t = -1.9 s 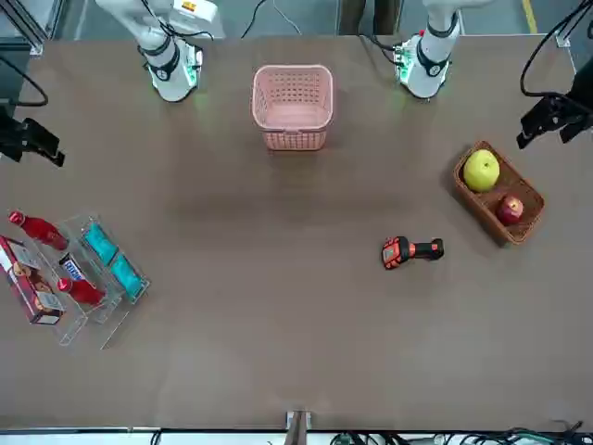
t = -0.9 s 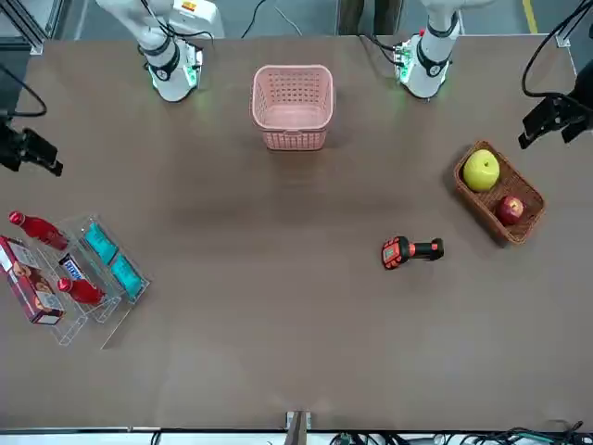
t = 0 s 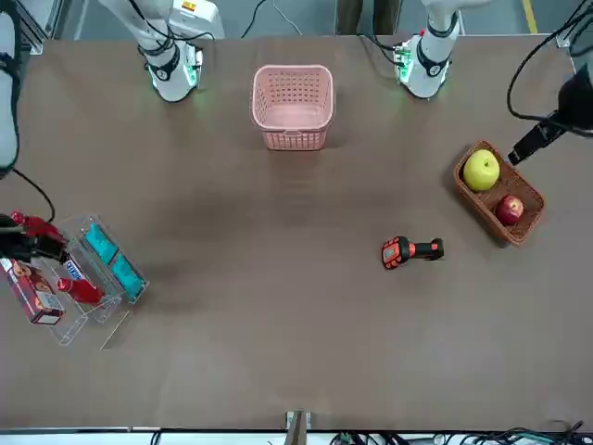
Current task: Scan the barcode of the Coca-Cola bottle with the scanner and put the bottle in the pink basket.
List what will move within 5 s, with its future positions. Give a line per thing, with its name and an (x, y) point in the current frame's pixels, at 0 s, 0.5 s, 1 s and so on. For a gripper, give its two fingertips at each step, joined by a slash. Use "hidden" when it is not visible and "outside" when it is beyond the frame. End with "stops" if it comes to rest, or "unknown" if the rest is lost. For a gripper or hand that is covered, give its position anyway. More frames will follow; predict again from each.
red Coca-Cola bottle: (82, 291) (82, 291) (82, 291) (82, 291) (82, 291) (82, 291) (82, 291) (82, 291) (85, 289) (94, 273) (145, 249)
left gripper: (67, 258)/(31, 259) (76, 273)/(56, 272) (78, 276)/(67, 282) (79, 280)/(73, 288) (79, 280)/(76, 290) (78, 279)/(75, 290) (78, 279)/(75, 290) (78, 279)/(75, 290) (78, 276)/(74, 286) (83, 258)/(78, 266) (133, 235)/(127, 243)
right gripper: (511, 163)/(524, 156) (493, 208)/(503, 216) (480, 225)/(473, 256) (452, 230)/(453, 269) (435, 233)/(438, 273) (425, 235)/(428, 270) (420, 236)/(422, 266) (420, 240)/(421, 261) (420, 242)/(420, 260) (419, 243)/(419, 259) (417, 240)/(417, 256)

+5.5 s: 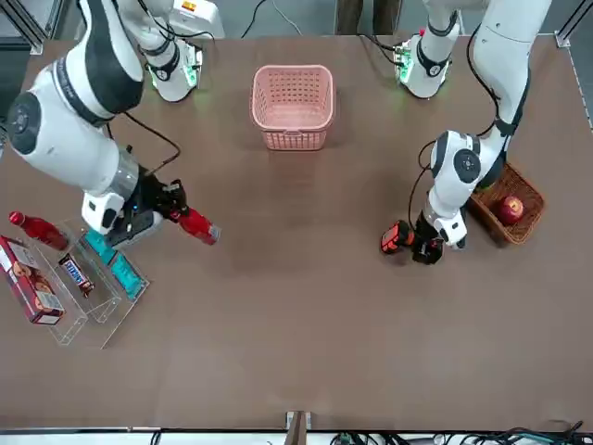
red Coca-Cola bottle: (196, 225) (223, 211) (233, 205) (258, 198) (283, 217) (297, 229) (304, 242) (308, 245) (311, 242) (314, 240) (308, 244)
orange and black barcode scanner: (409, 242) (409, 243) (406, 245) (392, 247) (378, 245) (366, 241) (362, 237) stops
left gripper: (183, 211)/(176, 220) (210, 197)/(204, 206) (221, 191)/(214, 200) (247, 183)/(239, 192) (271, 202)/(264, 211) (286, 215)/(278, 223) (293, 229)/(285, 236) (296, 230)/(289, 238) (300, 228)/(292, 236) (303, 226)/(296, 234) (297, 230)/(289, 238)
right gripper: (416, 237)/(415, 253) (415, 237)/(414, 252) (414, 240)/(412, 253) (402, 241)/(400, 256) (390, 240)/(388, 254) (378, 237)/(376, 252) (374, 235)/(372, 249) stops

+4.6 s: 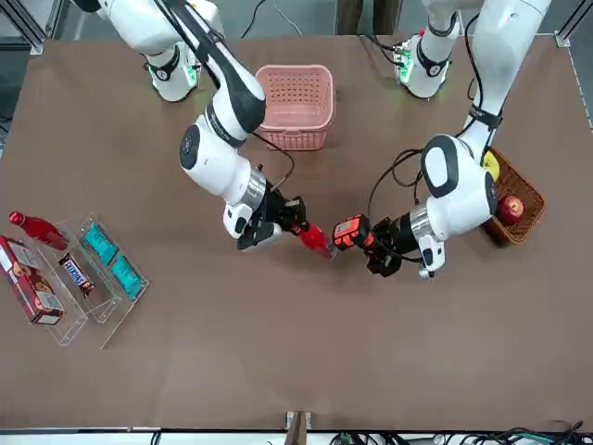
red Coca-Cola bottle: (315, 239) (307, 245) (306, 240) (291, 198) (286, 132) (292, 88) (291, 91) (290, 101) (292, 105) (294, 113) (293, 118)
orange and black barcode scanner: (360, 235) (360, 235) (360, 235) (360, 235) (361, 232) (385, 243) (395, 247) (403, 249) (408, 252) stops
left gripper: (304, 225)/(296, 234) (295, 231)/(287, 239) (294, 226)/(286, 235) (280, 184)/(272, 193) (280, 117)/(271, 124) (293, 75)/(283, 80) (295, 77)/(284, 81) (294, 86)/(283, 90) (296, 91)/(285, 95) (298, 99)/(287, 102) (297, 105)/(286, 108)
right gripper: (372, 233)/(370, 248) (372, 233)/(370, 248) (372, 233)/(370, 248) (372, 233)/(370, 248) (373, 229)/(371, 244) (396, 237)/(394, 252) (405, 241)/(404, 256) (412, 242)/(412, 257) (416, 245)/(416, 260) stops

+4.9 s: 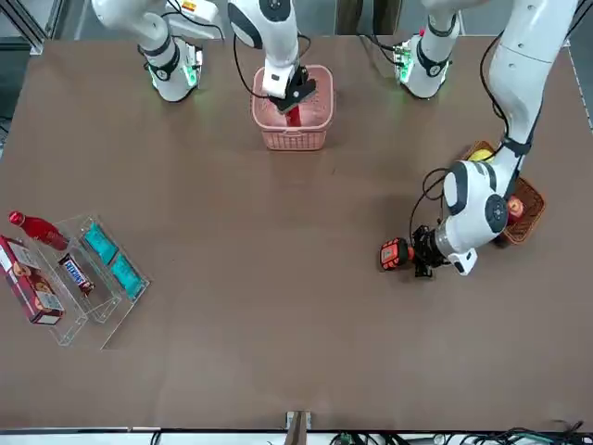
left gripper: (297, 105)/(286, 108) (297, 106)/(286, 108) (305, 104)/(282, 111) (246, 128)/(217, 133) (186, 152)/(152, 156) (127, 176)/(87, 178) (106, 174)/(65, 173) (86, 171)/(44, 168) (71, 169)/(27, 165) (63, 167)/(19, 163) (57, 162)/(12, 157)
right gripper: (413, 248)/(413, 262) (412, 248)/(412, 263) (412, 248)/(412, 263) (413, 247)/(413, 268) (413, 245)/(414, 273) (413, 244)/(414, 277) (437, 251)/(436, 276) (460, 258)/(457, 275) (487, 262)/(484, 271) (523, 233)/(527, 239) (538, 198)/(546, 196)

